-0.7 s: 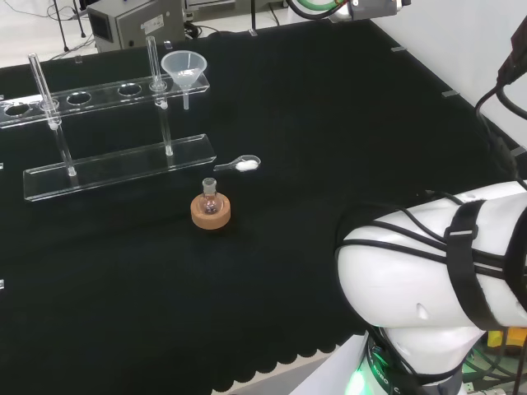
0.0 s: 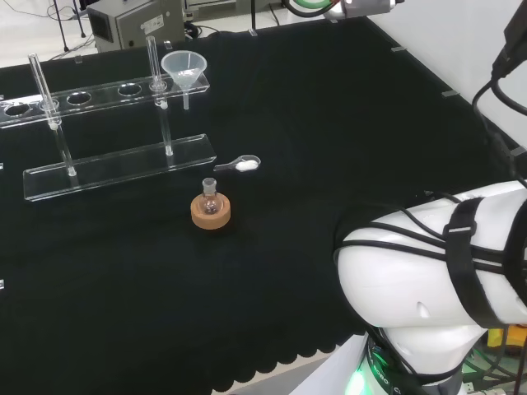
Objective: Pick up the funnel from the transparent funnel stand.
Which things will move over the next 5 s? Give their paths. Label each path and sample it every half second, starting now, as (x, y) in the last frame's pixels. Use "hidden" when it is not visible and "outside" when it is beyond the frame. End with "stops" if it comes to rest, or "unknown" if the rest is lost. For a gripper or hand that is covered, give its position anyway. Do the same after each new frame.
robot's hand: outside outside outside outside outside (182, 40) (170, 56) (169, 63) (170, 64) (171, 66) (175, 68)

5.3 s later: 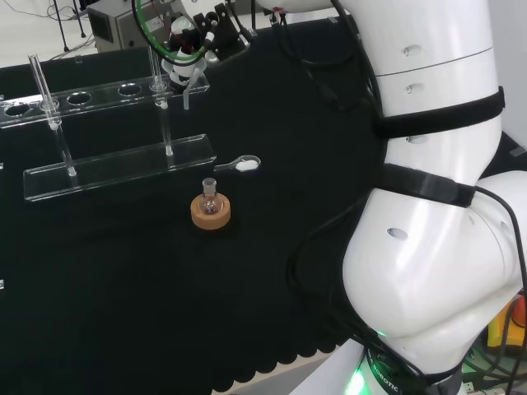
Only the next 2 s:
translucent plastic funnel: (184, 71) (186, 71) (183, 43) (184, 9) (187, 3)
robot's hand: (177, 67) (188, 68) (183, 42) (183, 3) outside

